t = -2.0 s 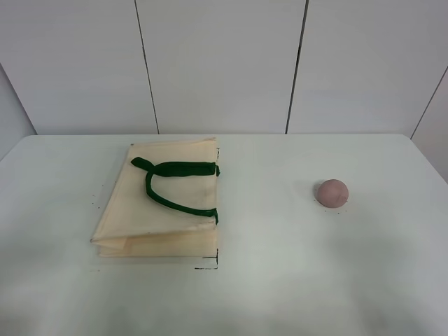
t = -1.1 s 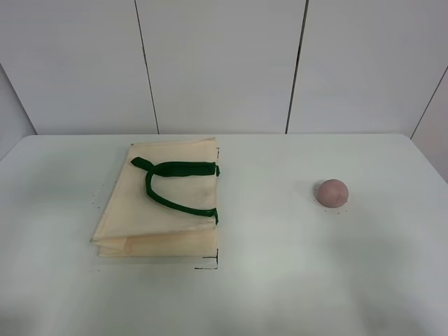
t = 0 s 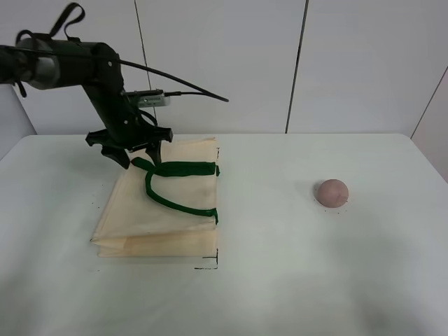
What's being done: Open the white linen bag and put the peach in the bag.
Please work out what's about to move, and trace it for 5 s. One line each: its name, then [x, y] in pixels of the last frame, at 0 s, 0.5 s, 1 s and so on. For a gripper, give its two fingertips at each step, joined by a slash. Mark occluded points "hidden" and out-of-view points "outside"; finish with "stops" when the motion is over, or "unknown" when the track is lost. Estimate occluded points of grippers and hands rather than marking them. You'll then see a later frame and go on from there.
linen bag with green handles: [162, 200] [162, 200] [162, 200] [161, 200] [160, 196] [160, 184] [168, 171] [172, 170] stops
left gripper: [127, 169]/[158, 166] [135, 186]/[165, 183] [137, 196]/[166, 194] [147, 195]/[156, 194] [142, 133]/[148, 132] [129, 64]/[135, 65] [123, 39]/[129, 41] stops
right gripper: outside outside outside outside outside outside outside [379, 182]/[419, 182] [334, 171]/[377, 165] [322, 188]/[359, 181] [324, 187]/[343, 179]

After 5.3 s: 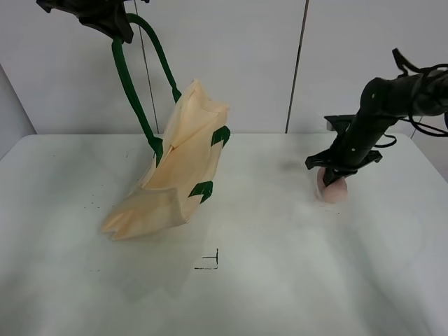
pink peach: [332, 186] [303, 102] [236, 119] [182, 152] [171, 171] [165, 181] stops
right gripper: [326, 186]/[334, 178] [294, 105]/[308, 95] [227, 123]/[240, 113] [173, 155]/[186, 147] [204, 149]/[234, 138] [245, 141]/[285, 131] [299, 132]/[341, 128] [352, 152]/[393, 151] [405, 209]/[440, 209] outside outside

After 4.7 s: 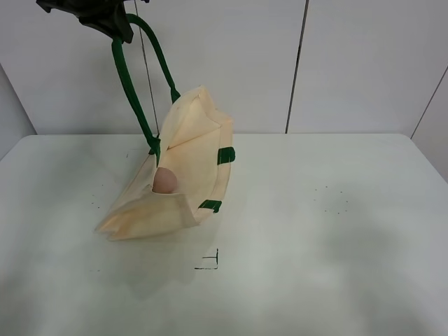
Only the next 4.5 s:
linen bag with green handles: [176, 173] [176, 173] [179, 192] stops
left gripper: [123, 41]/[130, 43] [124, 43]/[130, 44] [148, 113]/[155, 113] [147, 145]/[174, 144] [109, 148]/[143, 149] [70, 157]/[107, 155] [38, 155]/[81, 152] [8, 215]/[23, 211] outside outside

